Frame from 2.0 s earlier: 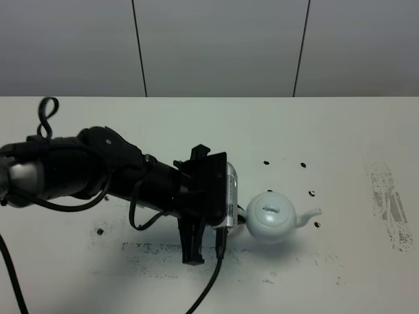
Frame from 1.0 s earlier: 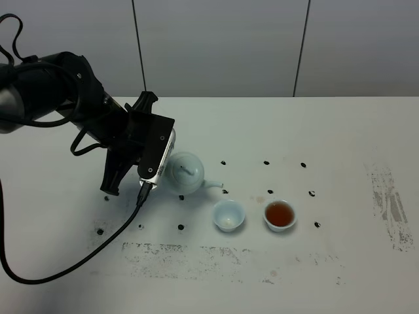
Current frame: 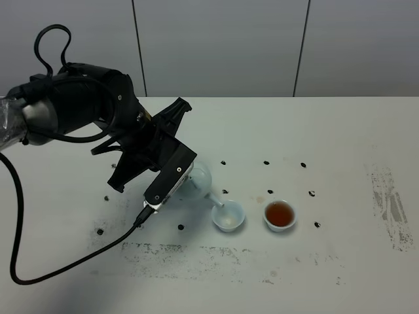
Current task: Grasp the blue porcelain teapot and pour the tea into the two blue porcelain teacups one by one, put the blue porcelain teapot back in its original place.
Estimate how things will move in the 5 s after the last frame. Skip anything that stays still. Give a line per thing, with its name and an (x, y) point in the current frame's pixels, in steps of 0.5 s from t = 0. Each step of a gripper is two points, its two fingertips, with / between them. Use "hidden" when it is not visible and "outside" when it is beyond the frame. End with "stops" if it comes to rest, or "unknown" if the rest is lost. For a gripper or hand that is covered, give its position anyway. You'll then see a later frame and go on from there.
pale blue porcelain teapot: (193, 181) (196, 176) (198, 171) (202, 167) (203, 164) (204, 159) (205, 158) (206, 157) (208, 157) (208, 159) (204, 167)
black robot gripper: (177, 162)/(172, 169) (183, 155)/(177, 162) (186, 150)/(180, 156) (191, 145)/(185, 151) (195, 141)/(188, 146) (197, 137)/(190, 142) (198, 136)/(191, 140) (200, 135)/(193, 139) (202, 135)/(195, 139) (201, 137)/(194, 141) (195, 145)/(188, 150)

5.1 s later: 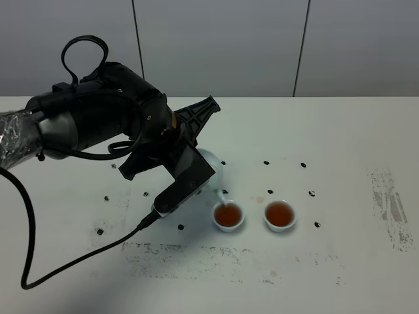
pale blue porcelain teapot: (204, 169) (203, 174) (196, 158) (204, 195) (211, 230) (213, 244) (213, 251) (210, 224) (188, 183) (170, 144) (169, 135)
black robot gripper: (193, 147)/(187, 152) (185, 157)/(180, 164) (169, 151)/(168, 160) (175, 190)/(175, 200) (183, 223)/(184, 234) (186, 236)/(187, 247) (187, 243)/(189, 253) (182, 221)/(183, 230) (159, 184)/(166, 194) (151, 151)/(159, 157) (153, 146)/(162, 150)

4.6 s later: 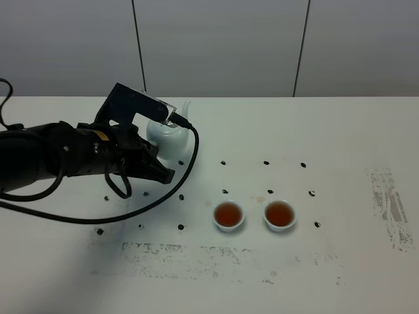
pale blue porcelain teapot: (168, 136) (169, 135) (172, 139) (174, 143) (179, 148) stops
black robot gripper: (150, 145)/(158, 150) (154, 146)/(163, 150) (157, 150)/(166, 154) (158, 155)/(167, 159) (162, 160)/(172, 164) (164, 162)/(173, 165) (163, 161)/(172, 165) (164, 160)/(173, 164) (165, 160)/(174, 163) (165, 159)/(176, 162) (162, 157)/(180, 163)

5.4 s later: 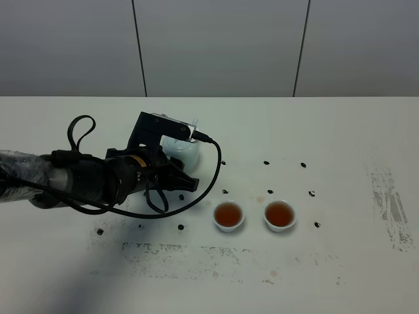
black robot gripper: (160, 156)/(182, 164) (156, 142)/(181, 151) (141, 112)/(165, 121) (69, 96)/(92, 103) (14, 92)/(35, 98) outside outside outside outside outside outside

